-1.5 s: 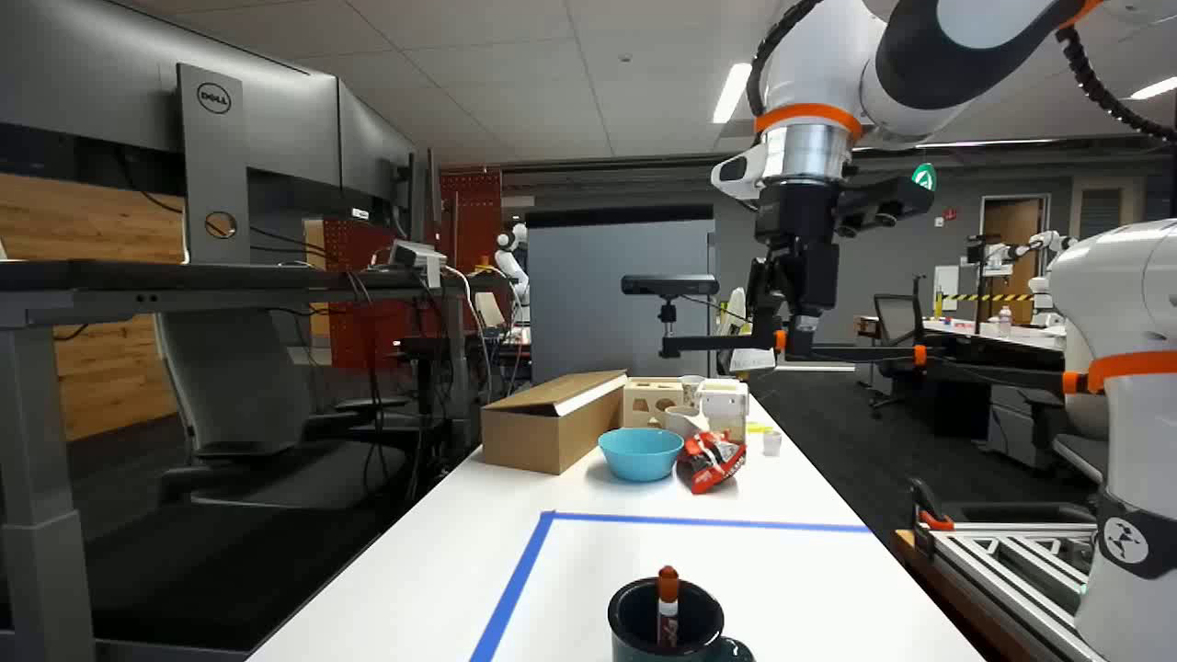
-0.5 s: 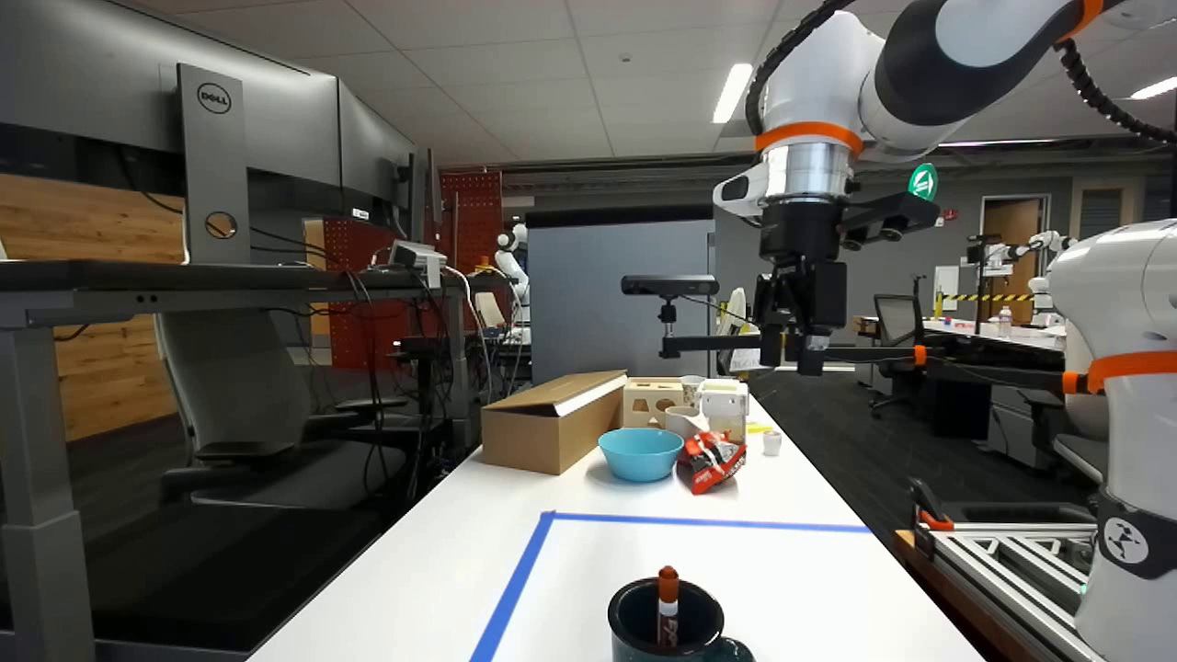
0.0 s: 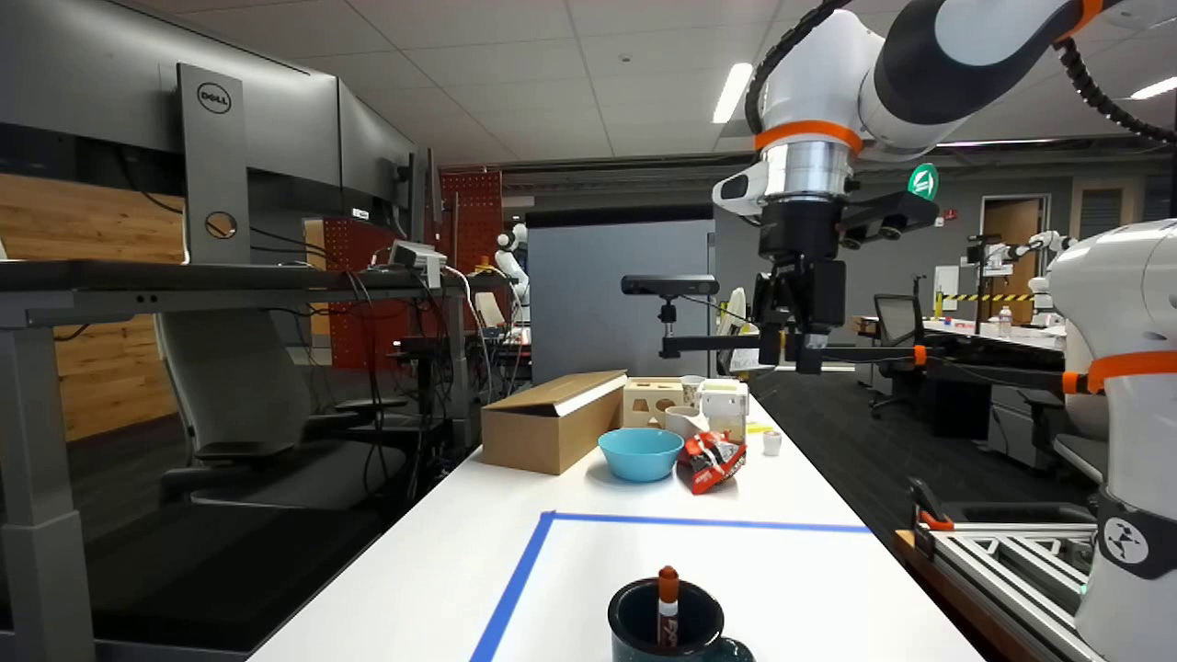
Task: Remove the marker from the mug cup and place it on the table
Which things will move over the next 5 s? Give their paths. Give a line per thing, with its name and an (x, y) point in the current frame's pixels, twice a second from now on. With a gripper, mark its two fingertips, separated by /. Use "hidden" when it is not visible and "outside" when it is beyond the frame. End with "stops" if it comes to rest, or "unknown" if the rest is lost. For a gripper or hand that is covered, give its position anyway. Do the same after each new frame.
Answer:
gripper: (768, 365)/(805, 375) (723, 383)/(764, 399) (686, 460)/(740, 485) (668, 493)/(731, 518) (657, 523)/(726, 550) (646, 552)/(717, 582) (632, 575)/(694, 604) (626, 590)/(682, 617) (631, 595)/(684, 621) (635, 599)/(681, 622) (645, 612)/(674, 627)

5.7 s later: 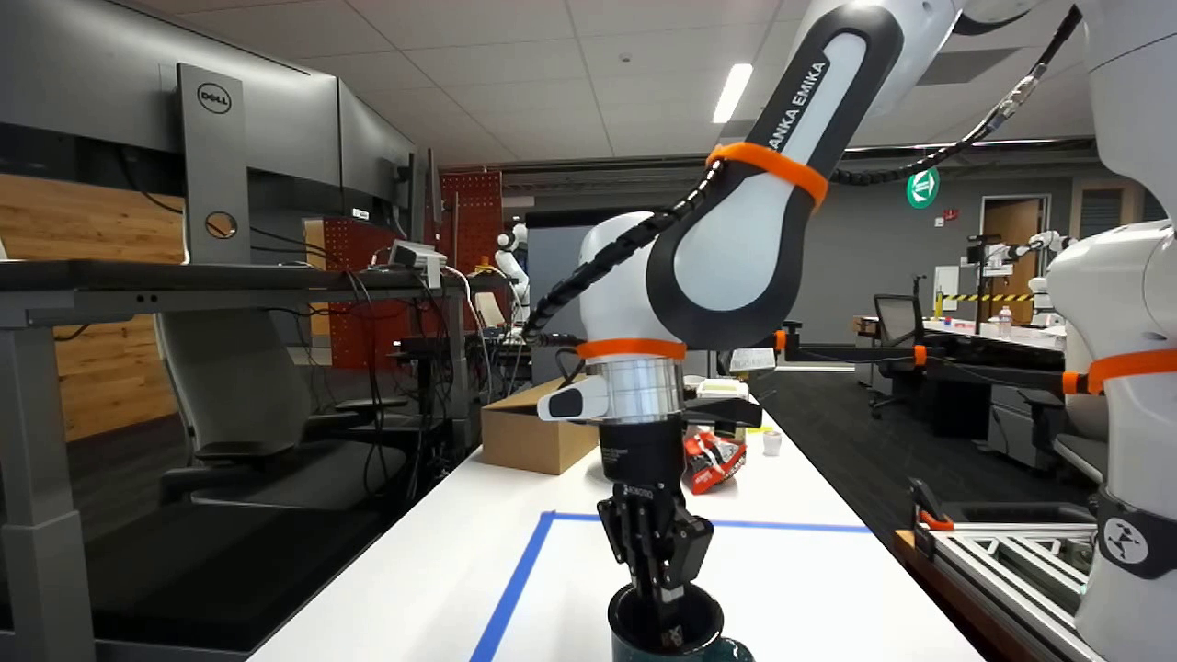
red-capped marker: (666, 620) (647, 578) (621, 423) (585, 426) (581, 496) (606, 538) (603, 546) (614, 555) (639, 570) (647, 573) (650, 572)
gripper: (652, 617)/(667, 625) (627, 548)/(638, 556) (616, 400)/(621, 403) (575, 390)/(577, 394) (579, 472)/(582, 479) (598, 513)/(602, 520) (600, 525)/(604, 532) (623, 541)/(627, 548) (655, 568)/(662, 579) (660, 554)/(683, 589) (654, 489)/(675, 528)

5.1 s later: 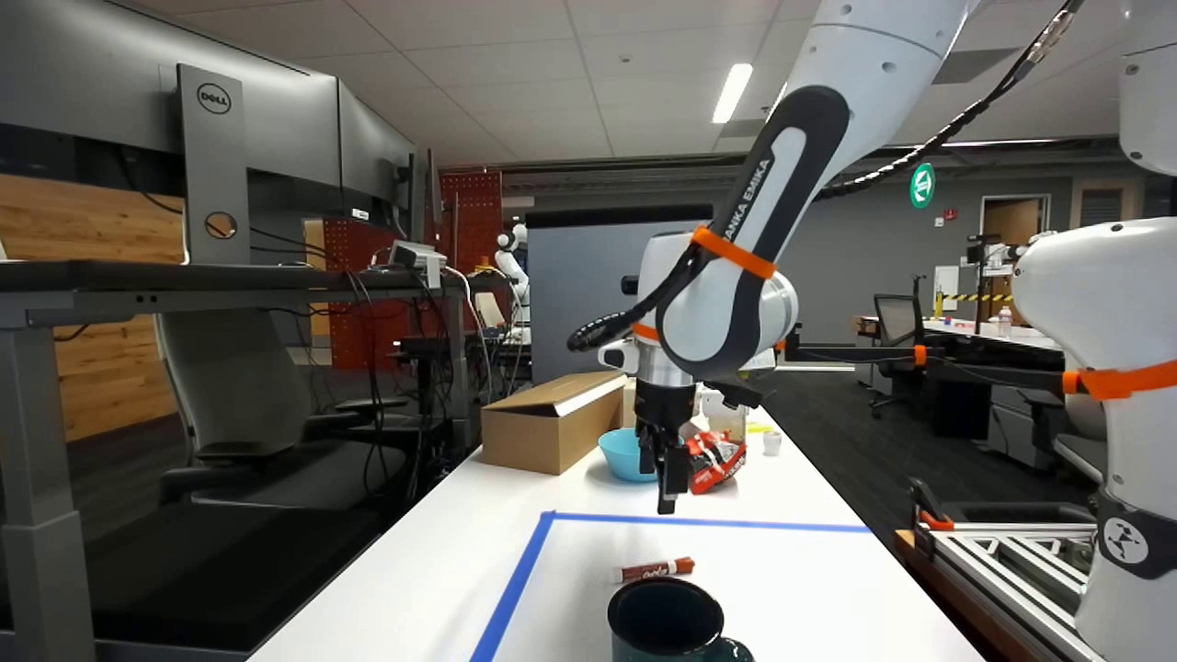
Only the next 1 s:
gripper: (647, 477)/(666, 514) (604, 470)/(605, 507) (618, 505)/(599, 555)

